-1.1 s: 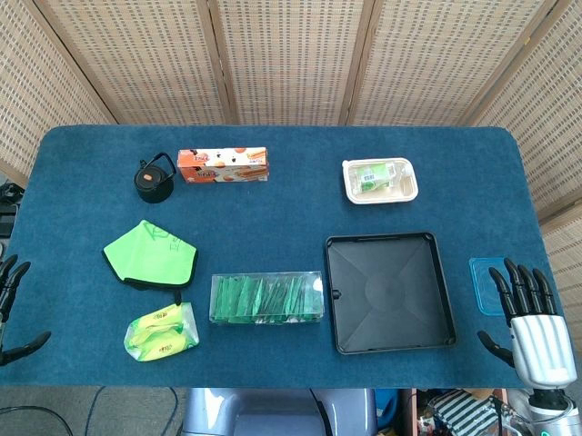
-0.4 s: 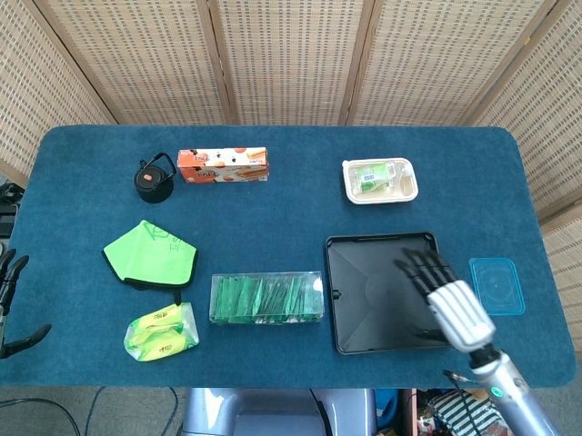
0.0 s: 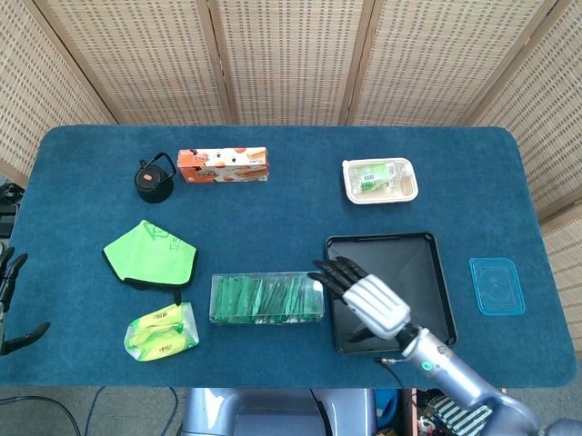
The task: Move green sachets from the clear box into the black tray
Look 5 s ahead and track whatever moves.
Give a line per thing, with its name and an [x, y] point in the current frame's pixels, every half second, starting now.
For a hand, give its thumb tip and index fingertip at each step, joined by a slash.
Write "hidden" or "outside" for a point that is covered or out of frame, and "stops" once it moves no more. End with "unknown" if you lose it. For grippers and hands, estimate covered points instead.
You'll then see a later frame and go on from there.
clear plastic box with hinged lid: [266, 298] [266, 298] [266, 298] [262, 295] [262, 283] [264, 271] stops
right robot hand: [347, 340]/[308, 274] [298, 328]/[260, 273] [282, 321]/[246, 272] [271, 301]/[244, 266] [279, 265]/[259, 235] [287, 246]/[271, 218] [274, 269]/[258, 250] [270, 291]/[258, 275] [275, 298]/[260, 275] [275, 301]/[257, 277] [272, 298]/[259, 281]

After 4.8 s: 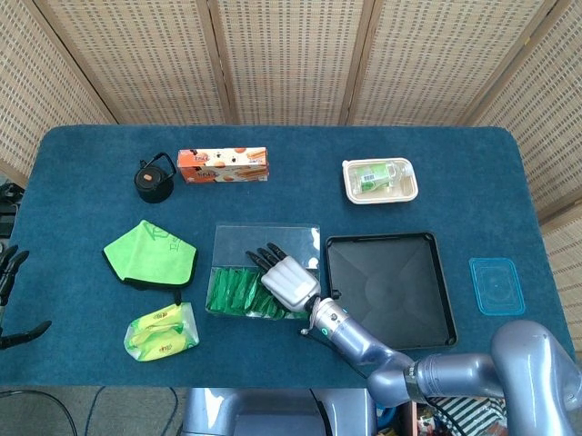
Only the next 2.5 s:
small bunch of green sachets: [268, 295] [269, 295] [274, 287] [319, 255] [397, 274] [388, 292]
left robot hand: [51, 322]/[28, 252] [52, 322]/[30, 252] [52, 320]/[30, 251] [54, 322]/[33, 253] [59, 326]/[41, 257] [60, 327]/[42, 257]
right robot hand: [274, 301]/[259, 282] [269, 294]/[259, 280] [271, 278]/[262, 263] [325, 246]/[316, 227] [404, 264]/[400, 249] [416, 292]/[408, 225]

